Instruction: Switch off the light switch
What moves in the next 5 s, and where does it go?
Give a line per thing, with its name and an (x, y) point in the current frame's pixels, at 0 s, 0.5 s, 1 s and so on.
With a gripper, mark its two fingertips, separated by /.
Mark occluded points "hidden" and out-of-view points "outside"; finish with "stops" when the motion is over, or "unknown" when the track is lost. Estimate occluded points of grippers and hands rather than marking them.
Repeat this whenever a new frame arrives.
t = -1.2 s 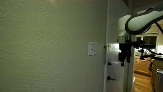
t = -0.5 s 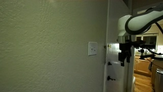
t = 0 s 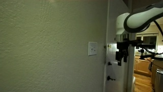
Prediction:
black robot gripper: (120, 66)/(125, 62) (110, 64)/(117, 61) (106, 62)/(113, 60) (102, 61)/(109, 59) (94, 56)/(100, 55) (92, 51)/(96, 51) (93, 48)/(95, 48) (93, 47)/(94, 47) (93, 49)/(95, 49) (96, 54)/(99, 53) (99, 59)/(104, 58)

